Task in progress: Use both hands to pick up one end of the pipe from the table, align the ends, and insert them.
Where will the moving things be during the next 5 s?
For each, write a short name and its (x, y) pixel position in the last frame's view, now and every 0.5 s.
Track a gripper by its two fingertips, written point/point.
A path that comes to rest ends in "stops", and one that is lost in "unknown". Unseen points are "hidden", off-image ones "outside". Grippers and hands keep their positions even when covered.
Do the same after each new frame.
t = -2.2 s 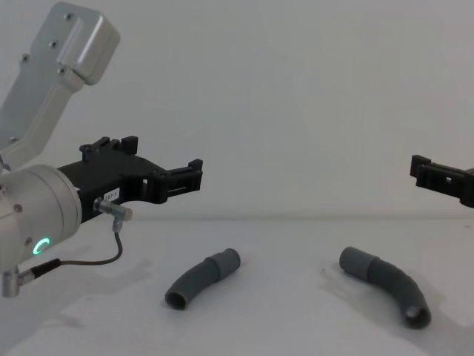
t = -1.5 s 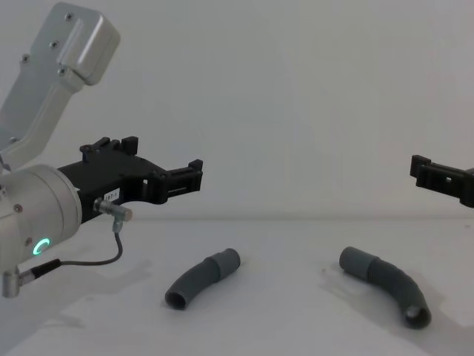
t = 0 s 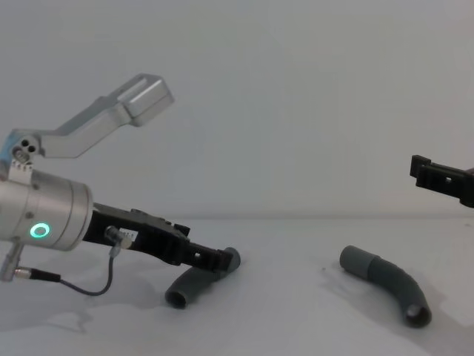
gray hose with white connector: (205, 277) (205, 277) (205, 277) (205, 277) (205, 277) (206, 277) (209, 278) (212, 279) stops
robot's left gripper: (189, 232)/(229, 259) (203, 232)/(243, 256) (209, 241)/(249, 262) (209, 250)/(249, 274) (210, 260)/(249, 285) (212, 265)/(251, 290) (216, 268)/(249, 290) (218, 270)/(248, 290) (220, 271)/(246, 288) (221, 272)/(243, 287) (223, 274)/(241, 286)
robot's right gripper: (415, 164)/outside (415, 164)/outside (415, 164)/outside (415, 164)/outside (415, 164)/outside (415, 164)/outside (415, 164)/outside (415, 164)/outside (399, 171)/(462, 157) (385, 195)/(439, 179) (384, 215)/(430, 200)

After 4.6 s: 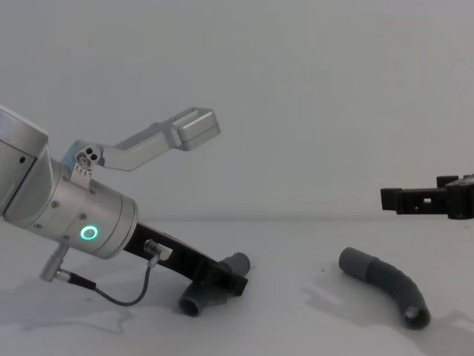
gray hose with white connector: (214, 281) (213, 281) (213, 280) (213, 280) (213, 280) (213, 280) (213, 280) (213, 280) (213, 280) (213, 280) (209, 269)
gray hose with wide socket: (389, 282) (389, 282) (389, 282) (389, 282) (389, 282) (389, 282) (389, 282) (389, 282) (392, 287) (394, 288) (388, 262)
robot's left gripper: (222, 273)/(243, 287) (223, 274)/(240, 285) (224, 274)/(239, 284) (224, 274)/(239, 284) (224, 274)/(239, 284) (224, 275)/(239, 284) (224, 275)/(239, 284) (224, 275)/(239, 284) (224, 274)/(239, 284) (224, 274)/(239, 284) (221, 264)/(236, 275)
robot's right gripper: (384, 200)/(437, 184) (384, 217)/(428, 201) (383, 227)/(425, 206) (382, 250)/(423, 226) (377, 267)/(417, 243) (372, 281)/(412, 257) (369, 293)/(408, 267) (371, 300)/(404, 277) (381, 296)/(396, 285) (384, 295)/(395, 287) (377, 270)/(388, 262)

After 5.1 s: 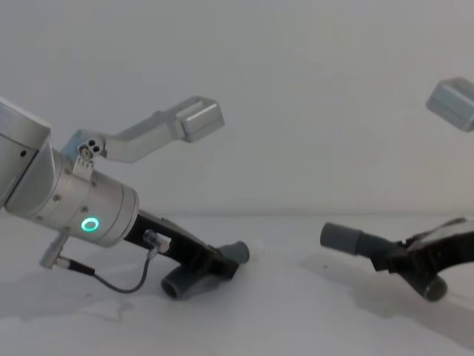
gray hose with white connector: (208, 266) (202, 219) (203, 189) (212, 173) (228, 163) (241, 163) (252, 164) (257, 167) (262, 169) (267, 169) (272, 167)
gray hose with wide socket: (386, 255) (385, 200) (399, 163) (418, 159) (426, 154) (431, 162) (434, 167) (434, 166) (435, 165) (433, 165) (430, 166)
robot's left gripper: (220, 256)/(235, 267) (215, 206)/(228, 219) (219, 179)/(229, 194) (227, 162)/(235, 179) (250, 153)/(255, 172) (268, 152)/(272, 173) (272, 155)/(275, 177) (277, 159)/(280, 180) (282, 162)/(285, 184) (291, 158)/(294, 179) (295, 155)/(298, 177)
robot's right gripper: (375, 260)/(386, 251) (372, 200)/(384, 190) (390, 173)/(399, 160) (416, 172)/(421, 157) (423, 170)/(426, 153) (427, 179)/(429, 161) (430, 187)/(430, 170) (431, 186)/(432, 169) (430, 180)/(431, 163) (426, 181)/(426, 165) (421, 184)/(421, 167)

